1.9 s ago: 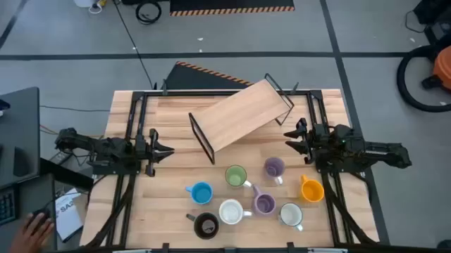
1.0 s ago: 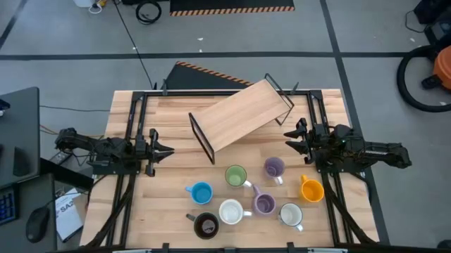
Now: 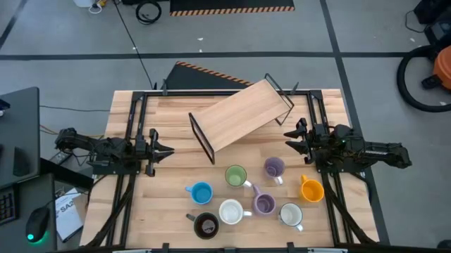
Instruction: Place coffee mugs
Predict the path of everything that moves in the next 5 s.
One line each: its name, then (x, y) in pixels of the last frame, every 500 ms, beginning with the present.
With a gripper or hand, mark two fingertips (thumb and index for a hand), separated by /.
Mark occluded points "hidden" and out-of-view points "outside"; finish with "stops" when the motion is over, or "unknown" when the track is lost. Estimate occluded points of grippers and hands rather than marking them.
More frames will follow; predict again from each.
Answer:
robot's left gripper: (174, 150)/(174, 153) (174, 150)/(174, 153) (174, 149)/(173, 152) (163, 137)/(163, 140) (157, 128)/(158, 131) (156, 123)/(157, 126) (155, 117)/(156, 119) stops
robot's right gripper: (285, 142)/(283, 134) (285, 142)/(283, 134) (289, 128)/(288, 121) (288, 124)/(288, 118) (279, 134)/(279, 128) (278, 149)/(279, 142) (289, 175)/(291, 168) (301, 195)/(302, 187) (316, 206)/(316, 197) stops

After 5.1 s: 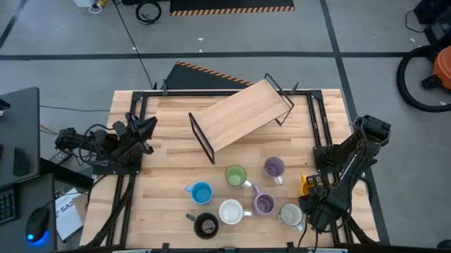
yellow mug: (311, 190) (315, 186) (311, 166) (302, 146) (284, 124) (269, 112) (261, 105) (261, 102) (263, 97) (263, 91) (263, 86)
robot's left gripper: (156, 117)/(157, 120) (159, 119)/(159, 122) (161, 122)/(162, 124) (163, 124)/(164, 126) (163, 127)/(164, 128) (163, 128)/(164, 130) stops
robot's right gripper: (317, 203)/(315, 196) (317, 199)/(317, 197) (315, 182)/(314, 180) (306, 157)/(305, 156) (287, 137)/(287, 136) (268, 120)/(268, 119) (266, 114)/(265, 113) (266, 110)/(264, 106) (271, 102)/(268, 95) (273, 99)/(270, 92) (272, 93)/(269, 86)

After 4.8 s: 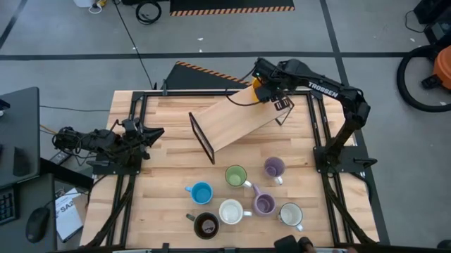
hand on the right: (303, 252)/(307, 245) (307, 250)/(311, 236) (310, 250)/(313, 233) (311, 251)/(315, 234) outside outside outside outside outside outside outside
robot's right gripper: (271, 95)/(268, 88) (274, 88)/(271, 81) (274, 85)/(271, 78) (274, 85)/(271, 77) (274, 86)/(272, 77) (266, 107)/(265, 98) (266, 134)/(265, 125) (266, 154)/(267, 145) (269, 170)/(270, 160) (268, 176)/(270, 167) (270, 181)/(273, 172)

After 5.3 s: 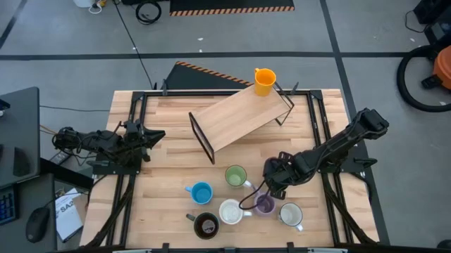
robot's right gripper: (272, 182)/(274, 174) (276, 179)/(276, 174) (279, 172)/(279, 171) (283, 160)/(283, 159) (285, 142)/(285, 141) (286, 125)/(285, 123) (283, 112)/(282, 111) (281, 110)/(280, 108) (282, 108)/(281, 104) (281, 106)/(281, 100) (281, 107)/(281, 100)

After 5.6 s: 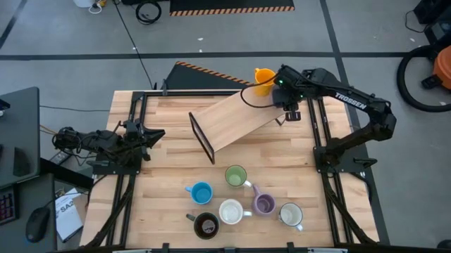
robot's left gripper: (165, 131)/(166, 133) (165, 131)/(166, 133) (165, 132)/(165, 134) (169, 136)/(169, 139) (183, 144)/(183, 147) (193, 146)/(193, 148) (198, 145)/(198, 147) (198, 145)/(198, 147) (200, 137)/(200, 139) (201, 132)/(201, 135) (201, 130)/(201, 133)
robot's right gripper: (282, 106)/(282, 99) (283, 106)/(282, 95) (279, 105)/(281, 93) (271, 121)/(273, 109) (265, 136)/(268, 126) (262, 153)/(265, 143) (259, 178)/(260, 167) (257, 196)/(257, 184) (262, 211)/(263, 199) (265, 218)/(266, 207) (267, 219)/(267, 209)

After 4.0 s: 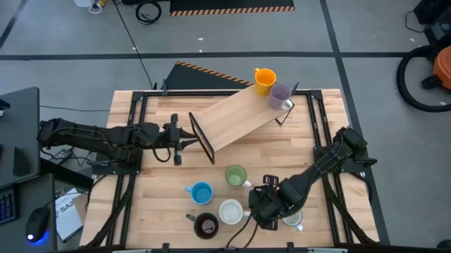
lavender mug: (264, 202) (264, 202) (264, 200) (267, 195) (269, 189) (268, 178) (263, 158) (257, 137) (254, 125) (251, 113) (249, 102)
robot's right gripper: (262, 211)/(263, 199) (265, 218)/(266, 207) (267, 219)/(267, 209) (267, 214)/(268, 208) (271, 203)/(271, 201) (270, 192)/(270, 189) (270, 169)/(269, 167) (262, 150)/(261, 148) (257, 129)/(256, 126) (254, 115)/(253, 112) (253, 111)/(252, 108)

